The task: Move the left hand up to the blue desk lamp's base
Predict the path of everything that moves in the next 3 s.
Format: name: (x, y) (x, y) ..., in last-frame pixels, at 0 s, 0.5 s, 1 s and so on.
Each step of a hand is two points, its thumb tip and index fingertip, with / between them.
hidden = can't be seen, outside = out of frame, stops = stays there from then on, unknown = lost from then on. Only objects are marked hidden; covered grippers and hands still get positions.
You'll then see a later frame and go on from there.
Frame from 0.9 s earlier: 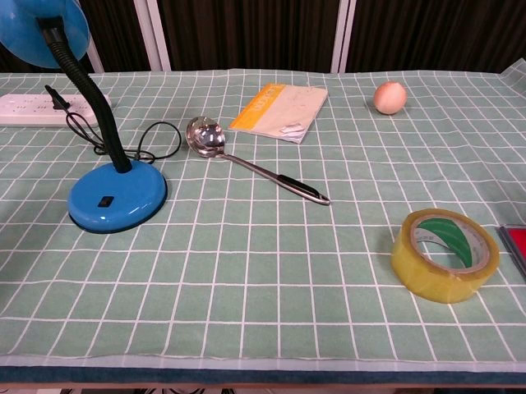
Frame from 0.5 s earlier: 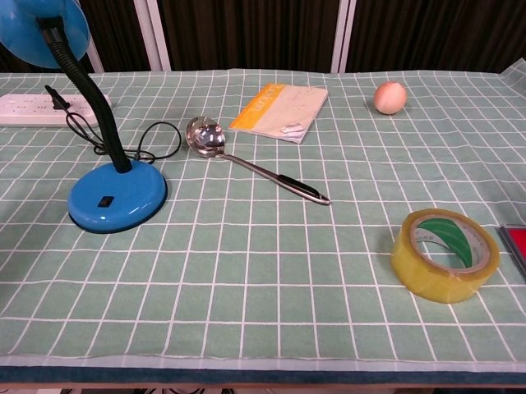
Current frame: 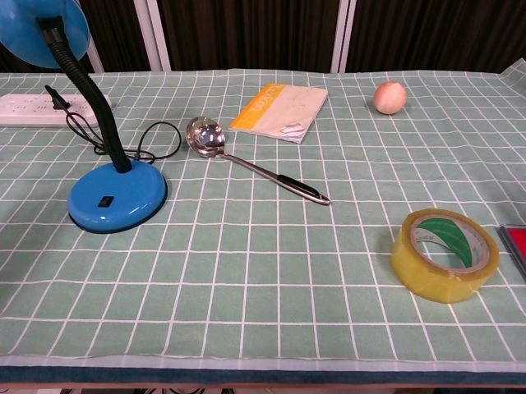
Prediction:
left robot hand: outside outside (32, 205)/(85, 183) (46, 209)/(95, 191) (57, 214)/(105, 200) (54, 214)/(103, 204) outside

